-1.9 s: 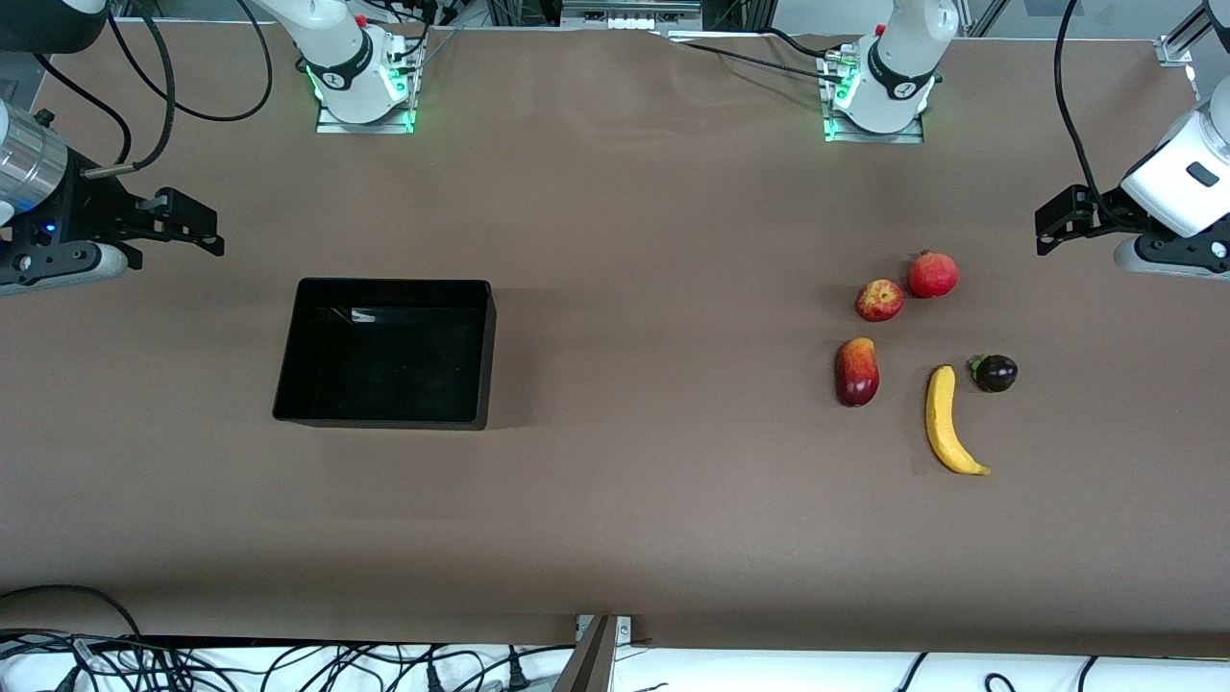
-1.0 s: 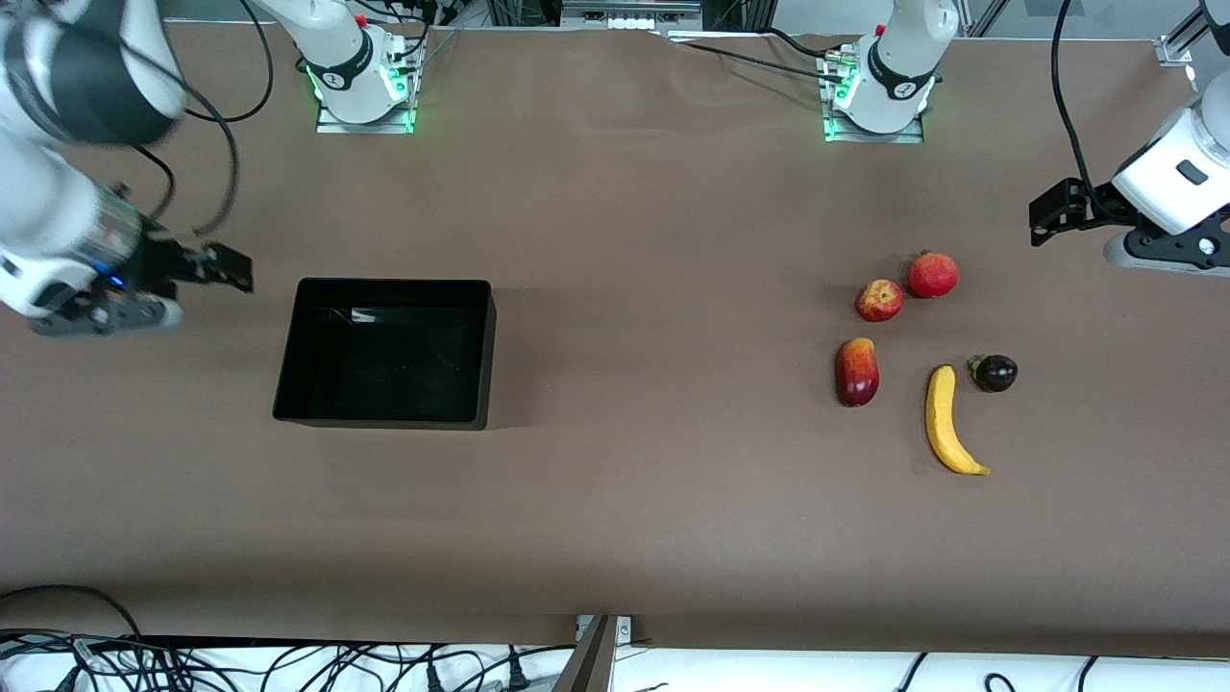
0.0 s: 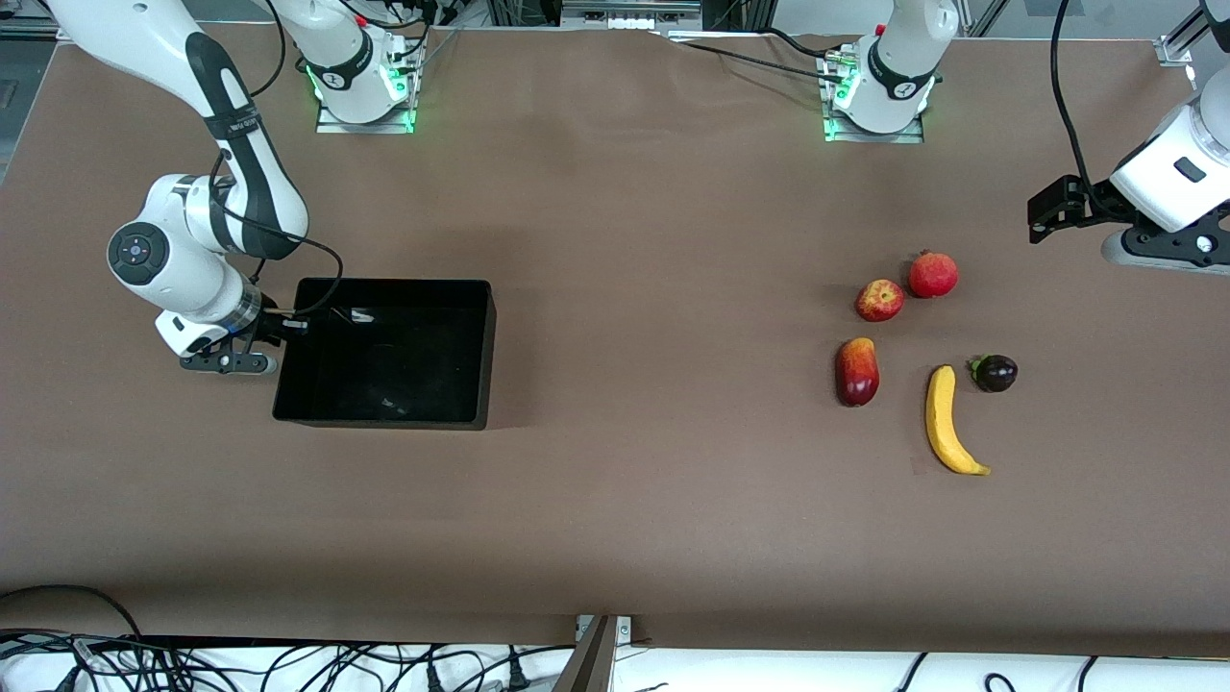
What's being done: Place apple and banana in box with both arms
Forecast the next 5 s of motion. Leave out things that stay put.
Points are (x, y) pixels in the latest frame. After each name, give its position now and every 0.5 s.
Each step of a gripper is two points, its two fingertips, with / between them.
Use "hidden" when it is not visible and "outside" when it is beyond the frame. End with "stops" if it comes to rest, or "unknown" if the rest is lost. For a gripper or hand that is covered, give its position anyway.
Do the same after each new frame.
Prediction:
black box: (384, 354) (415, 355) (506, 356) (621, 358) (686, 358) (711, 356) (730, 354) stops
robot's left gripper: (1035, 236)/(1118, 244) (1035, 236)/(1119, 244) (1017, 234)/(1101, 244) (1020, 234)/(1104, 244) (1019, 234)/(1103, 244) (1018, 234)/(1102, 245) (1018, 234)/(1102, 245) (992, 258)/(1069, 269) (929, 303)/(990, 315) (890, 314)/(941, 324) (870, 304)/(918, 311)
robot's right gripper: (278, 341)/(311, 342) (317, 347)/(319, 346) (385, 355)/(388, 354) (526, 347)/(528, 347) (616, 347)/(618, 347) (635, 336)/(637, 336) (632, 335)/(644, 336) (594, 343)/(645, 344) (398, 339)/(467, 339) (261, 283)/(331, 282) (210, 256)/(282, 252)

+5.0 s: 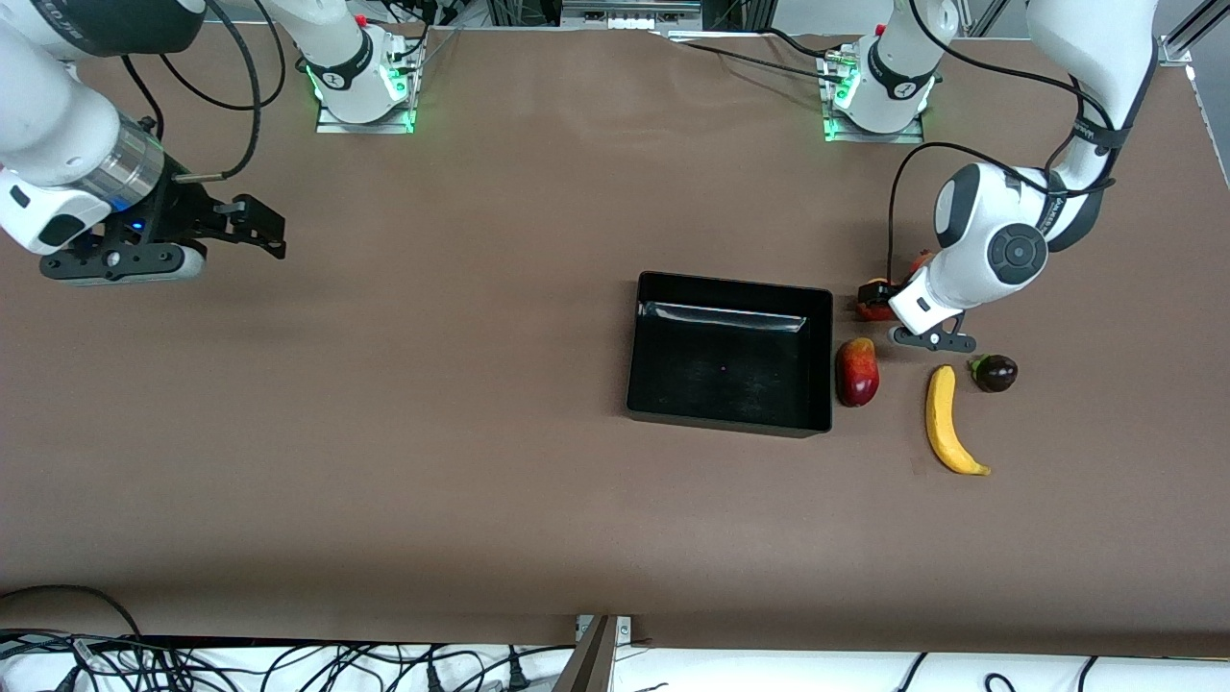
red-yellow apple: (880, 300) (880, 300) (887, 300) (896, 300) hidden hidden hidden hidden (782, 323) stops
robot's left gripper: (868, 304)/(917, 310) (855, 301)/(904, 302) (857, 300)/(893, 301) (875, 303)/(912, 304) (843, 290)/(887, 296) (766, 305)/(804, 312) (760, 319)/(796, 323) (777, 331)/(831, 333) (915, 415)/(970, 409) (905, 429)/(955, 424) (926, 426)/(945, 425)
robot's right gripper: (207, 256)/(279, 252) (172, 262)/(244, 255) (173, 261)/(245, 252) (142, 262)/(217, 256) (143, 266)/(217, 261) (135, 277)/(211, 273) (144, 282)/(220, 276) stops

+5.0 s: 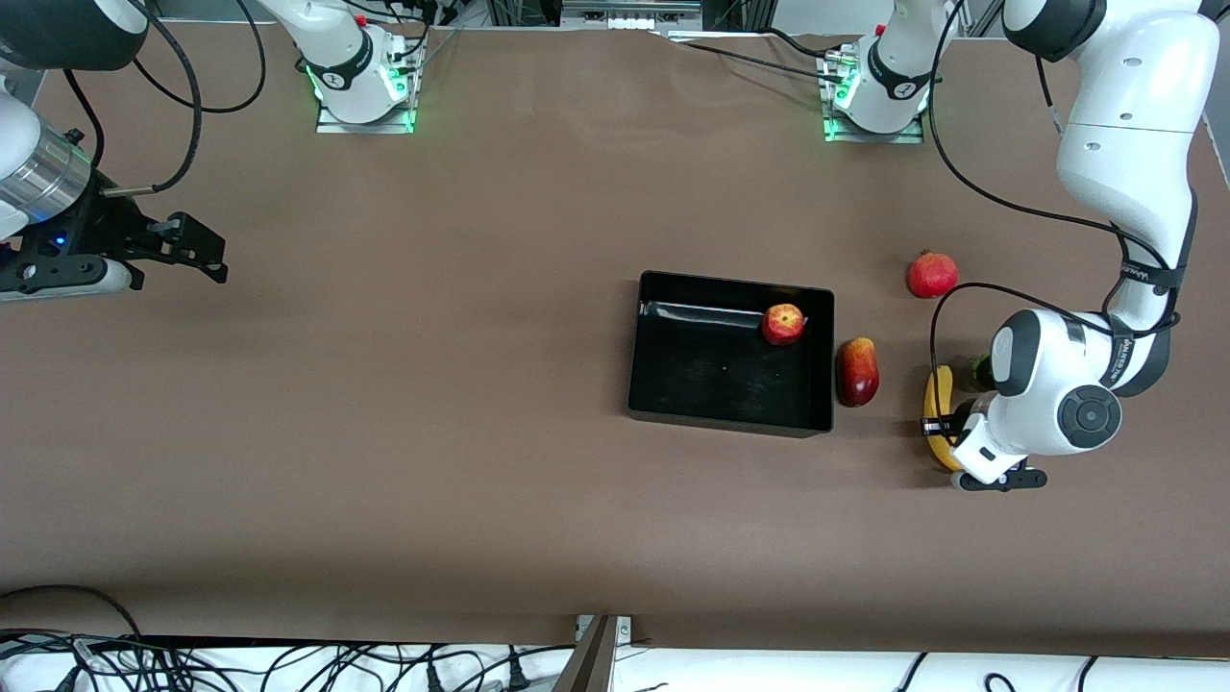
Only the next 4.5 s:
yellow banana: (946, 423) (912, 403) (730, 336) (699, 340) (675, 344) stops
robot's left gripper: (927, 427)/(945, 426) (901, 416)/(921, 417) (705, 335)/(725, 339) (678, 334)/(697, 337) (690, 349)/(728, 352) (793, 343)/(857, 346) (908, 315)/(981, 323) (997, 227)/(1079, 234) (1009, 218)/(1087, 222) (1014, 220)/(1092, 222)

